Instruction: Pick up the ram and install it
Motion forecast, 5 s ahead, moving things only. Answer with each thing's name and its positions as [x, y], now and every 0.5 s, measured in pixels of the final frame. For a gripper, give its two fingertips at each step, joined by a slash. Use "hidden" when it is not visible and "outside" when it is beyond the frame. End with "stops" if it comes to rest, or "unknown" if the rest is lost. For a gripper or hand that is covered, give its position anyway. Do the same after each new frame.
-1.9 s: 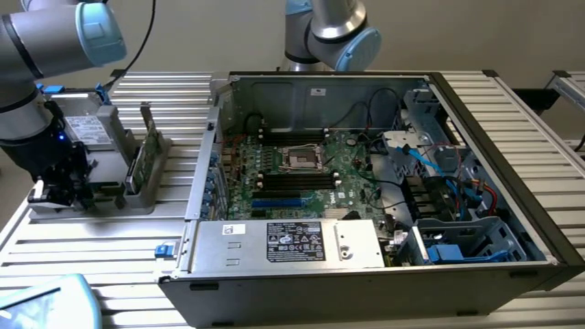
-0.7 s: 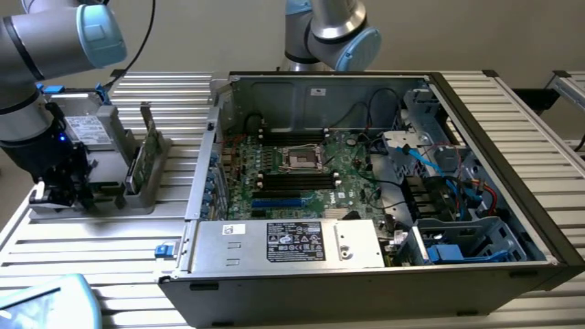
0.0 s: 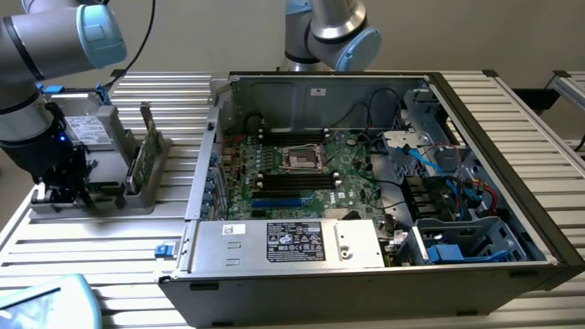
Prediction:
green RAM stick: [76, 204] [76, 204] [76, 204] [75, 203] [75, 203] [74, 202] [72, 200] [71, 199] [70, 198] [68, 196] [66, 193]

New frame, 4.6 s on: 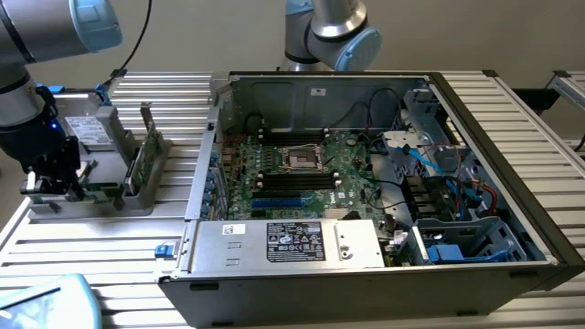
green RAM stick: [68, 196] [65, 193] [63, 190] [61, 187] [60, 183] [61, 178] [65, 171] [70, 164] [75, 159] [83, 153] [91, 147]
gripper: [77, 197]/[76, 198] [75, 195]/[74, 197] [72, 193]/[72, 194] [70, 189]/[69, 190] [70, 183]/[69, 185] [73, 177]/[72, 179] [77, 170]/[76, 172] [81, 165]/[81, 166] [88, 160]/[87, 161] [95, 155]/[94, 156] [103, 148]/[102, 150]

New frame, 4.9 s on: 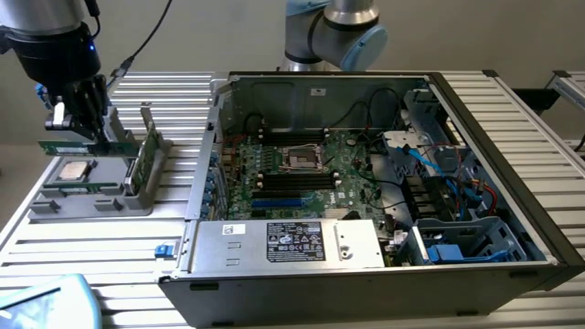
green RAM stick: [90, 148] [96, 145] [102, 142] [109, 138] [116, 134] [123, 131] [130, 127] [136, 124] [145, 122] [155, 121] [167, 121]
gripper: [101, 150]/[101, 151] [108, 145]/[108, 147] [115, 142]/[115, 144] [123, 139]/[122, 141] [130, 136]/[130, 137] [137, 132]/[136, 133] [144, 127]/[143, 129] [151, 124]/[150, 126] [159, 123]/[159, 124] [169, 122]/[169, 124] [179, 122]/[179, 124]

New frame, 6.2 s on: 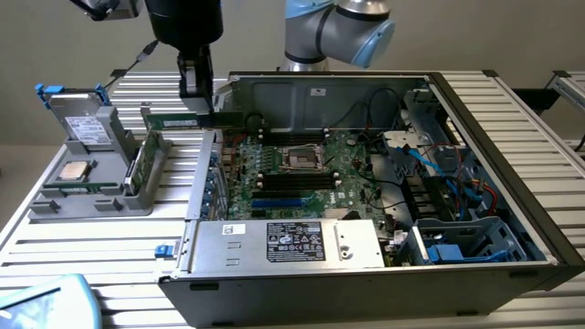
green RAM stick: [195, 121] [209, 120] [222, 120] [235, 120] [249, 119] [263, 118] [278, 118] [293, 118] [305, 118] [311, 119] [310, 121]
gripper: [208, 122]/[208, 123] [221, 121]/[221, 123] [234, 121]/[234, 123] [247, 121]/[247, 122] [260, 120]/[260, 122] [274, 120]/[274, 121] [288, 119]/[288, 121] [304, 119]/[304, 121] [318, 119]/[319, 120] stops

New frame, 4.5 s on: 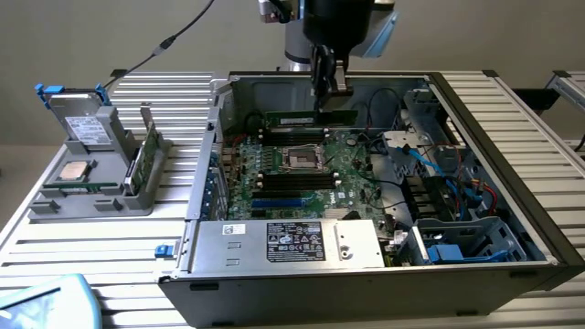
green RAM stick: [311, 119] [310, 121] [308, 123] [306, 123] [305, 123] [305, 123] [305, 123] [305, 124] [305, 125] [305, 128] [304, 133]
gripper: [321, 119]/[322, 121] [320, 122]/[321, 124] [319, 124]/[319, 126] [316, 125]/[317, 126] [315, 124]/[316, 126] [315, 124]/[315, 126] [315, 125]/[315, 126] [315, 125]/[315, 126] [315, 125]/[315, 127] [314, 129]/[314, 131] [313, 133]/[314, 135]

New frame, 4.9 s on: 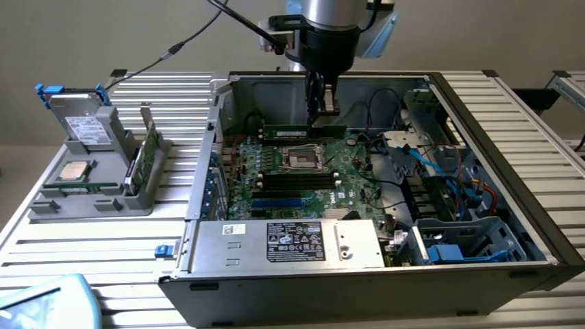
green RAM stick: [304, 132] [304, 136] [303, 141] [303, 145] [302, 149] [302, 153] [302, 157] [301, 160] [300, 164] [300, 168] [299, 170]
gripper: [313, 133]/[314, 134] [313, 137]/[313, 138] [312, 141]/[313, 142] [311, 145]/[312, 147] [311, 149]/[311, 151] [310, 153]/[310, 155] [309, 157]/[310, 158] [308, 160]/[309, 162] [308, 164]/[308, 165] [307, 167]/[308, 169] [307, 170]/[307, 172]

